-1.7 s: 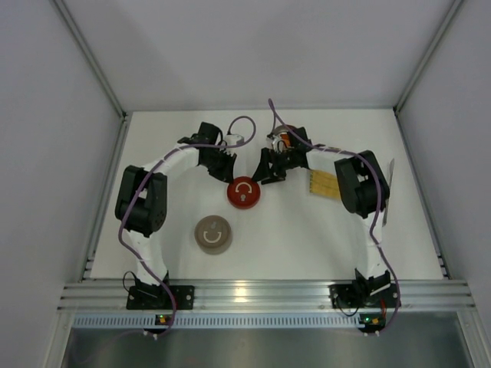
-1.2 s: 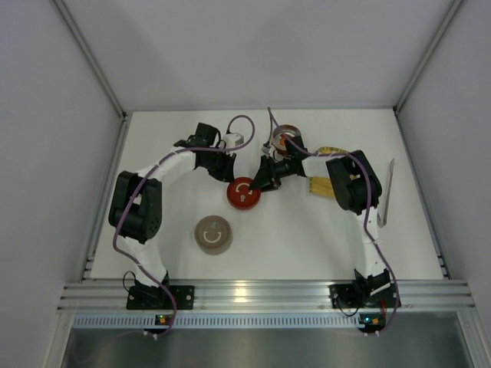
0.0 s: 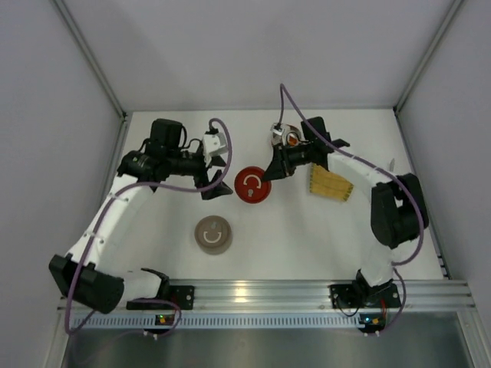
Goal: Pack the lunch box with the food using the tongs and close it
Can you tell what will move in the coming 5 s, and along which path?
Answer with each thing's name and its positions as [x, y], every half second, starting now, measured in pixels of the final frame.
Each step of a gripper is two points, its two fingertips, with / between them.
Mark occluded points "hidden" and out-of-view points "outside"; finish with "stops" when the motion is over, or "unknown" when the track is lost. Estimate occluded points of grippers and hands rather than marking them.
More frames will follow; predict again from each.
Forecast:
red round lid: [252, 185] [274, 152] [265, 162] [257, 166] [252, 170] [260, 173] [263, 173] [262, 177] [268, 175] [272, 168] [269, 168]
robot's left gripper: [226, 165]/[233, 191] [204, 184]/[210, 215] [239, 177]/[237, 208] [254, 170]/[253, 198] [255, 168]/[253, 194] [257, 170]/[254, 195] [255, 182]/[252, 198] [251, 167]/[251, 189] [252, 166]/[252, 189] [249, 164]/[252, 185] [257, 162]/[261, 184]
robot's right gripper: [261, 179]/[262, 178] [282, 156]/[285, 151] [272, 164]/[275, 159] [261, 166]/[263, 162] [259, 170]/[261, 166] [262, 173]/[264, 168] [264, 172]/[266, 167] [261, 174]/[263, 169] [261, 174]/[263, 170] [272, 156]/[275, 153] [267, 161]/[269, 159]

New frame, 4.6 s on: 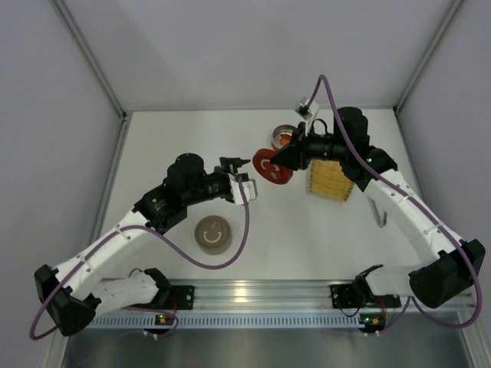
robot's left gripper: [251, 161]/[255, 183] [257, 162]/[261, 185] [257, 159]/[261, 185] [259, 159]/[264, 187] [263, 163]/[266, 183] [267, 184]/[267, 200] [251, 162]/[257, 188] [268, 170]/[270, 188] [268, 168]/[270, 182] [267, 170]/[268, 177] [266, 167]/[267, 172]

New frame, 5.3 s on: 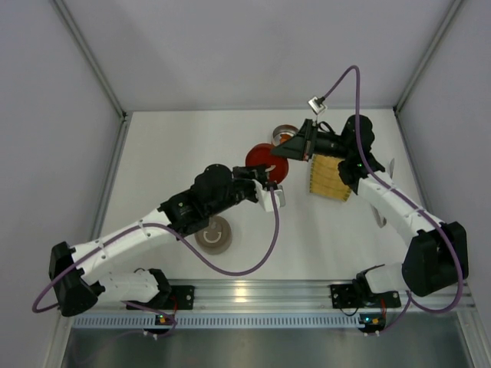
red round lid: [267, 164] [266, 138] [273, 131] [284, 125] [287, 128] [278, 145] [271, 147] [262, 158] [261, 166] [267, 164] [271, 162]
red steel lunch box with food: [286, 140] [286, 140] [286, 140] [286, 140] [285, 140] [276, 153] [270, 172] stops
robot's left gripper: [266, 166]/[266, 166] [262, 137]/[262, 138] [271, 138]/[271, 139] [281, 117]/[281, 118] [284, 124]/[285, 124] [279, 140]/[280, 140] [269, 157]/[269, 157] [264, 159]/[264, 159] [258, 162]/[258, 162] [269, 155]/[270, 155] [269, 159]/[269, 159]
robot's right gripper: [270, 151]/[270, 151] [322, 119]/[328, 123] [353, 129]/[361, 134] [348, 144]/[356, 149] [346, 149]/[355, 153] [345, 153]/[353, 157] [344, 154]/[353, 158] [344, 155]/[353, 159] [343, 157]/[352, 161] stops

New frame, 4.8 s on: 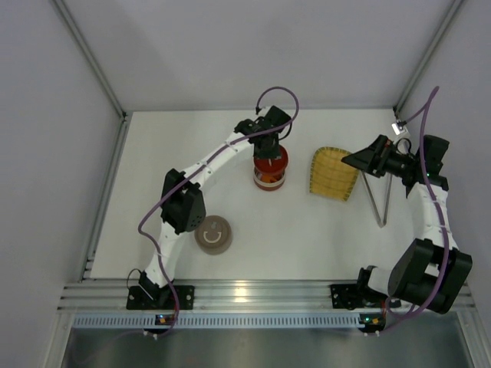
red round lid: [271, 159] [271, 167] [266, 175] [266, 190] [270, 195] [258, 216] [259, 243] stops
red steel lunch box with food: [269, 176] [269, 176] [266, 181] [266, 194] [269, 198] [258, 219] [259, 245] [257, 251] stops
robot's left gripper: [270, 157]/[270, 157] [270, 164]/[270, 164] [267, 170]/[268, 170] [265, 187]/[266, 188] [270, 191]/[270, 191] [260, 213]/[260, 213] [261, 240]/[261, 240] [261, 244]/[258, 248] [258, 241]/[253, 248] [266, 227]/[262, 235] [240, 164]/[251, 186]
robot's right gripper: [343, 159]/[351, 163] [342, 160]/[351, 166] [342, 161]/[350, 166] [342, 161]/[350, 166] [341, 164]/[350, 168] [340, 168]/[349, 171] [340, 170]/[348, 172] [339, 171]/[348, 174] [339, 171]/[347, 174] [339, 171]/[347, 174] [339, 175]/[350, 175]

